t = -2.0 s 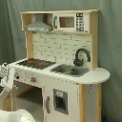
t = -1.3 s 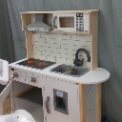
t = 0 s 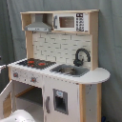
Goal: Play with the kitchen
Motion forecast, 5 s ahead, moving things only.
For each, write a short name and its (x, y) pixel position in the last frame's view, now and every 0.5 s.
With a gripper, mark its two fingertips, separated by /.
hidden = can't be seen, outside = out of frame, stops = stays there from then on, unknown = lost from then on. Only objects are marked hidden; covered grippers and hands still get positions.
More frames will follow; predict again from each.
white oven door with window: (5, 108) (5, 108) (5, 108) (5, 108) (5, 108) (5, 108) (5, 108) (5, 108) (5, 108) (5, 108) (8, 109)
gripper: (1, 58)/(5, 65) outside outside outside outside outside outside outside outside outside outside/(1, 106)

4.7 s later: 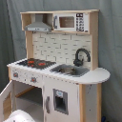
white oven door with window: (5, 108) (9, 109) (14, 109) (18, 109) (19, 108) (20, 108) (23, 108) (25, 107) (26, 106) (28, 105) (28, 105)
gripper: outside (3, 94)/(4, 105) (13, 92)/(14, 104) (19, 91)/(20, 102) (16, 90)/(18, 101) (19, 96)/(21, 107) (24, 96)/(26, 107) (29, 94)/(30, 105) (28, 95)/(28, 105) (33, 89)/(33, 99) (25, 81)/(26, 91)

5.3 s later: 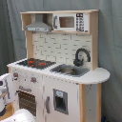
gripper: (17, 79)/(19, 90) (11, 76)/(15, 86) (10, 74)/(15, 83) (11, 73)/(16, 82) (11, 72)/(17, 81) (12, 73)/(18, 81) (13, 72)/(19, 81) (13, 71)/(19, 79) (16, 75)/(16, 75) stops

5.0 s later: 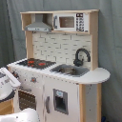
gripper: (16, 75)/(16, 75) (16, 75)/(16, 75) (16, 75)/(16, 75) (16, 75)/(16, 75) (16, 75)/(16, 75) (16, 75)/(16, 75) (16, 75)/(16, 75) (13, 74)/(20, 74) (11, 72)/(18, 74) (9, 73)/(16, 75) (7, 74)/(14, 77)

